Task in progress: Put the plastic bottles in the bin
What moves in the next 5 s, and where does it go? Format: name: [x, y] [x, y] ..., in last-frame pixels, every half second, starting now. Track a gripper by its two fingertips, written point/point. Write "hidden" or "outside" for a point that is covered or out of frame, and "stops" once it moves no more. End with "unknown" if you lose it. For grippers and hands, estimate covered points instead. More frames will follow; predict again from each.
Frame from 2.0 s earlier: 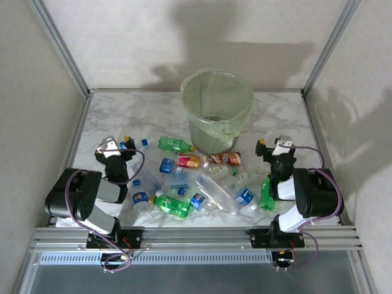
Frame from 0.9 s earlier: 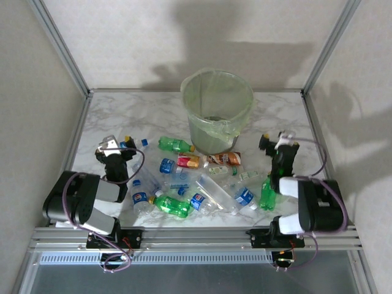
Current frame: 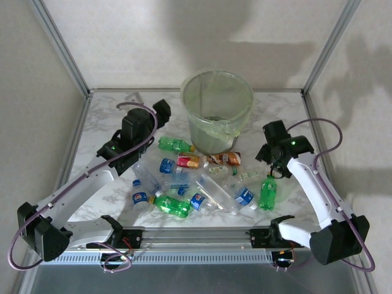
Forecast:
green soda bottle: [268, 193] [268, 193] [268, 193] [270, 193] [272, 177] [270, 131] [248, 86] [226, 90] [219, 111] [215, 123] [215, 123]
robot's left gripper: [135, 110]/[152, 98] [133, 113]/[150, 103] [138, 114]/[154, 104] [136, 114]/[152, 105] [136, 114]/[152, 105] [137, 112]/[153, 103] [141, 113]/[157, 104] [139, 114]/[154, 104] [139, 114]/[154, 104] [132, 120]/[145, 108] [135, 128]/[147, 117]
robot's right gripper: [267, 158]/[286, 168] [262, 189]/[279, 196] [261, 188]/[278, 197] [265, 189]/[280, 196] [267, 184]/[280, 189] [274, 126]/[287, 134] [238, 77]/[252, 82] [219, 83]/[237, 86] [201, 95]/[223, 94] [183, 168]/[204, 155] [195, 182]/[213, 169]

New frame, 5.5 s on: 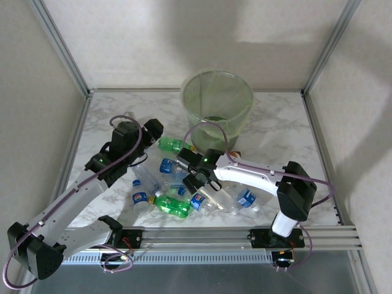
large clear square bottle: [216, 193] [216, 193] [215, 192] [212, 183] [210, 152] [219, 99] [226, 84] [225, 89] hidden hidden hidden
white-capped bottle with blue label: [243, 195] [243, 195] [243, 195] [240, 198] [236, 202] stops
robot's left gripper: [138, 129]/[149, 118] [137, 129]/[148, 118] [138, 129]/[149, 119] [138, 129]/[149, 118] [138, 128]/[149, 116] [141, 126]/[152, 115] [142, 122]/[153, 111] [141, 122]/[152, 112] [136, 123]/[147, 111] [122, 130]/[134, 115] [108, 147]/[117, 127]
robot's right gripper: [194, 183]/[210, 169] [196, 182]/[208, 171] [198, 180]/[208, 170] [194, 166]/[205, 158] [194, 133]/[208, 128] [228, 71]/[243, 74] [246, 53]/[257, 62] [240, 63]/[249, 72] [231, 68]/[245, 81] [236, 69]/[252, 80] [218, 101]/[235, 103]

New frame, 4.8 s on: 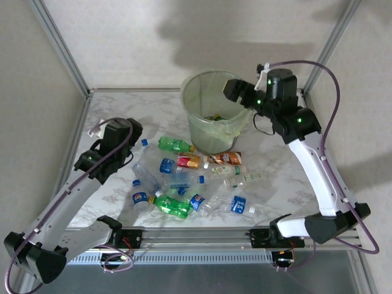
small blue-capped bottle with blue label: [128, 145] [128, 145] [128, 145] [128, 144] [128, 143] [127, 144] [127, 143] [126, 144] [126, 144] [125, 142] [137, 115]
robot's left gripper: [112, 138]/[123, 120] [106, 160]/[114, 138] [107, 156]/[113, 135] [113, 152]/[118, 132] [115, 151]/[120, 134] [115, 150]/[120, 138] [112, 142]/[117, 131] [110, 144]/[118, 130] [107, 146]/[114, 135] [108, 144]/[113, 136] [121, 109]/[126, 99]
robot's right gripper: [229, 85]/[246, 90] [202, 111]/[221, 108] [181, 120]/[203, 115] [182, 118]/[204, 112] [184, 116]/[206, 111] [186, 115]/[207, 111] [186, 114]/[207, 111] [182, 116]/[202, 113] [186, 114]/[206, 112] [186, 114]/[206, 112] [172, 113]/[191, 110]

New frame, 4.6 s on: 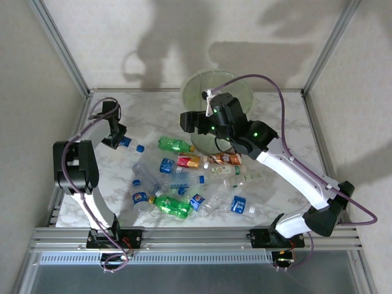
small blue-capped bottle with blue label: [124, 142] [139, 113] [150, 102] [158, 101] [179, 105] [199, 109] hidden hidden hidden hidden hidden
robot's left gripper: [108, 141]/[113, 133] [132, 107]/[136, 97] [138, 94]/[142, 83] [141, 96]/[147, 82] [130, 83]/[144, 63] [116, 92]/[132, 72] [117, 124]/[134, 108] [122, 163]/[136, 152] [121, 176]/[137, 165] [121, 168]/[135, 156] [126, 169]/[138, 160]
robot's right gripper: [185, 114]/[205, 112] [165, 112]/[182, 109] [165, 120]/[178, 118] [167, 120]/[173, 119] [189, 102]/[195, 102] [208, 99]/[221, 100] [209, 97]/[224, 99] [190, 107]/[205, 105] [188, 110]/[203, 108] [186, 118]/[200, 116] [187, 120]/[202, 118]

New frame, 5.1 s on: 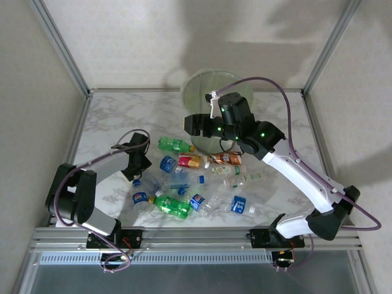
clear unlabelled bottle with white cap: [148, 179] [149, 173] [152, 162] [156, 131] [158, 124] [161, 120] [187, 98] [213, 91] [207, 109] [205, 110] [202, 110]
robot's left gripper: [126, 169]/[137, 160] [128, 161]/[137, 155] [128, 145]/[136, 138] [134, 109]/[140, 100] [137, 109]/[142, 99] [135, 112]/[145, 92] [120, 99]/[135, 81] [117, 119]/[133, 103] [114, 143]/[132, 126] [113, 182]/[129, 167] [122, 190]/[138, 176]
robot's right gripper: [187, 119]/[202, 118] [188, 119]/[202, 118] [183, 122]/[197, 120] [162, 133]/[179, 129] [159, 134]/[172, 130] [160, 132]/[170, 130] [193, 94]/[204, 94] [210, 92]/[222, 94] [207, 92]/[225, 96] [197, 98]/[213, 98] [181, 113]/[197, 111]

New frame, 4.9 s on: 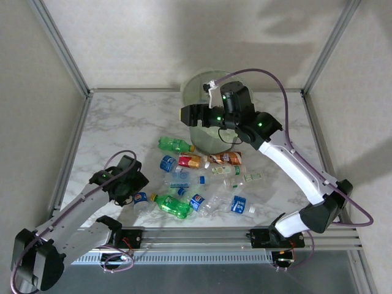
Pepsi bottle with blue cap: [140, 198] [140, 198] [142, 182] [143, 165] [151, 123] [164, 111] [166, 108] [170, 105] [216, 83] [219, 118] [211, 120]
robot's left gripper: [120, 190]/[136, 176] [125, 191]/[139, 180] [127, 191]/[138, 182] [126, 168]/[136, 160] [133, 113]/[140, 102] [149, 100]/[154, 89] [152, 96]/[157, 85] [147, 92]/[157, 72] [135, 86]/[148, 69] [135, 90]/[149, 74] [143, 99]/[157, 85]
robot's right gripper: [182, 111]/[198, 109] [180, 116]/[195, 113] [181, 119]/[197, 117] [182, 119]/[197, 117] [172, 127]/[189, 122] [161, 124]/[178, 119] [159, 119]/[172, 116] [164, 115]/[176, 113] [208, 92]/[220, 93] [211, 95]/[231, 98] [254, 99]/[276, 107]

